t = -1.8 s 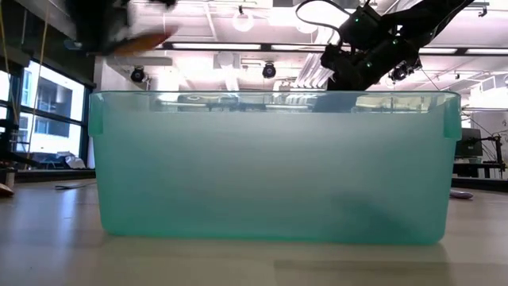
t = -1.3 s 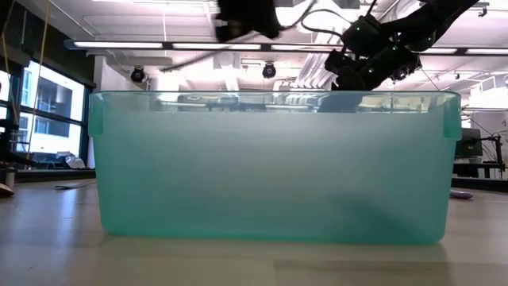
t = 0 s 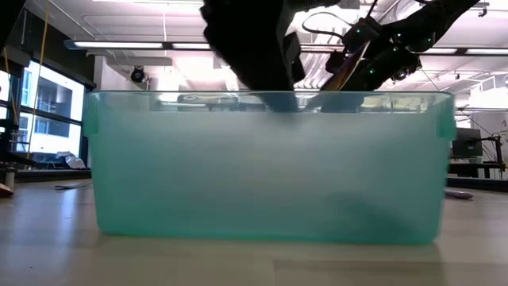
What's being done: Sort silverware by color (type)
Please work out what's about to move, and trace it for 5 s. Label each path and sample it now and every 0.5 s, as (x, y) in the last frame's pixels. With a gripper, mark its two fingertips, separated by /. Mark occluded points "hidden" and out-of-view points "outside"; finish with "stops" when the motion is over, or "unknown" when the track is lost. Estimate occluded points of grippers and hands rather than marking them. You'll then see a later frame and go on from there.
copper-colored spoon: (306, 103) (321, 160) hidden hidden hidden hidden hidden hidden hidden hidden hidden
robot's left gripper: (289, 93)/(289, 93) (286, 93)/(283, 87) outside (260, 28)/(260, 27) (210, 71)/(210, 71) (189, 86)/(189, 86) (189, 91)/(189, 91) (189, 91)/(189, 91) (189, 93)/(189, 93) stops
robot's right gripper: (316, 118)/(316, 118) (316, 118)/(316, 118) (315, 117)/(315, 117) (308, 106)/(308, 106) (311, 117)/(311, 117) (340, 133)/(340, 133) (442, 104)/(442, 107) outside outside outside outside

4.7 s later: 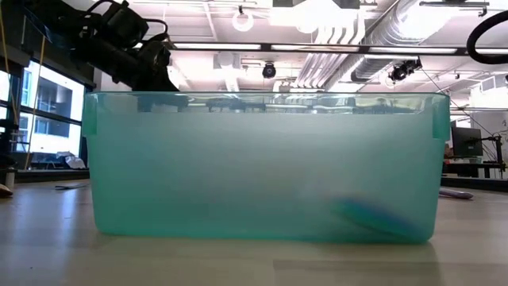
robot's left gripper: (188, 95)/(188, 94) (188, 96)/(188, 96) (188, 96)/(188, 96) (188, 96)/(188, 96) (187, 98)/(187, 98) (185, 100)/(185, 100) (185, 101)/(185, 101) (181, 111)/(181, 111) (180, 133)/(180, 133) (186, 151)/(188, 150) (186, 174)/(188, 175)
robot's right gripper: outside outside outside (411, 106)/(411, 106) (295, 128)/(295, 128) (263, 147)/(263, 147) (271, 164)/(271, 164) (269, 150)/(270, 151) (263, 98)/(263, 98) (294, 89)/(294, 89) (307, 71)/(307, 71)

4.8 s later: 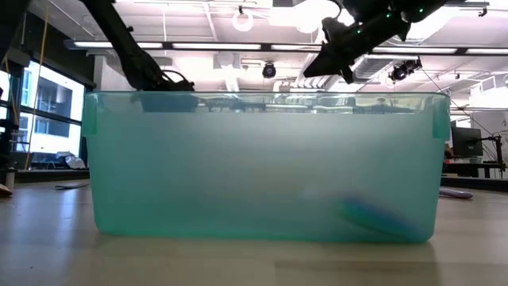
robot's left gripper: (185, 166)/(187, 167) (186, 175)/(186, 175) (175, 152)/(175, 152) (210, 104)/(210, 104) (245, 116)/(245, 116) (267, 139)/(267, 139) (258, 134)/(260, 131) (239, 99)/(239, 99) (218, 103)/(218, 103) (211, 112)/(211, 112) (204, 119)/(204, 119)
robot's right gripper: (304, 75)/(304, 75) (308, 72)/(308, 72) (308, 73)/(308, 73) (308, 73)/(308, 73) (308, 73)/(308, 73) (308, 72)/(308, 72) (324, 112)/(324, 112) (352, 158)/(360, 158) (359, 185)/(366, 185) (354, 183)/(354, 183) (296, 133)/(296, 133)

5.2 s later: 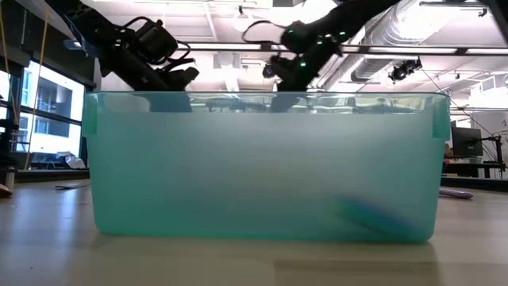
robot's left gripper: (202, 120)/(202, 120) (199, 122)/(199, 122) (199, 122)/(199, 122) (200, 122)/(200, 122) (189, 114)/(189, 114) (165, 115)/(165, 115) (174, 106)/(174, 106) (178, 99)/(178, 99) (148, 122)/(148, 121) (104, 151)/(116, 149) (107, 174)/(115, 175)
robot's right gripper: (272, 114)/(272, 114) (250, 146)/(250, 146) (248, 156)/(248, 156) (249, 156)/(250, 156) (243, 125)/(243, 125) (224, 106)/(224, 106) (202, 110)/(202, 110) (197, 125)/(197, 125) (269, 94)/(269, 94) (305, 92)/(305, 92) (305, 90)/(305, 90)

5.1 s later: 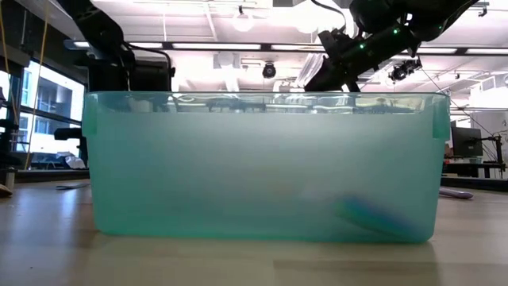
dark metal fork: (81, 186) (87, 186) (93, 187) hidden hidden hidden (223, 64) (240, 91) (258, 119) hidden hidden
robot's left gripper: (106, 175)/(113, 176) (110, 170)/(117, 170) (89, 174)/(104, 175) (100, 180)/(104, 180) (154, 151)/(154, 151) (204, 72)/(204, 72) (278, 33)/(278, 33) (297, 12)/(297, 12) (290, 85)/(291, 84) (246, 60)/(247, 52) (237, 44)/(237, 44)
robot's right gripper: (305, 90)/(305, 90) (304, 89)/(304, 89) (304, 89)/(304, 89) (304, 89)/(304, 89) (303, 85)/(303, 85) (307, 72)/(307, 72) (307, 74)/(307, 74) (308, 77)/(308, 77) (309, 79)/(309, 79) (311, 83)/(311, 83) (328, 109)/(328, 109)

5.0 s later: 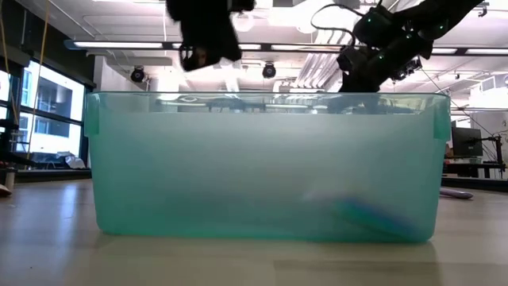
robot's left gripper: (237, 44)/(237, 44) (194, 86)/(194, 86) (192, 87)/(192, 87) (188, 92)/(188, 92) (185, 93)/(185, 93) (182, 94)/(182, 94) stops
robot's right gripper: (328, 109)/(328, 109) (375, 141)/(376, 141) (398, 158)/(411, 160) (413, 193)/(422, 193) (384, 177)/(385, 177) (309, 113)/(309, 114) (251, 149)/(252, 149) (243, 146)/(249, 150) (269, 99)/(271, 100) (388, 79)/(389, 80) outside

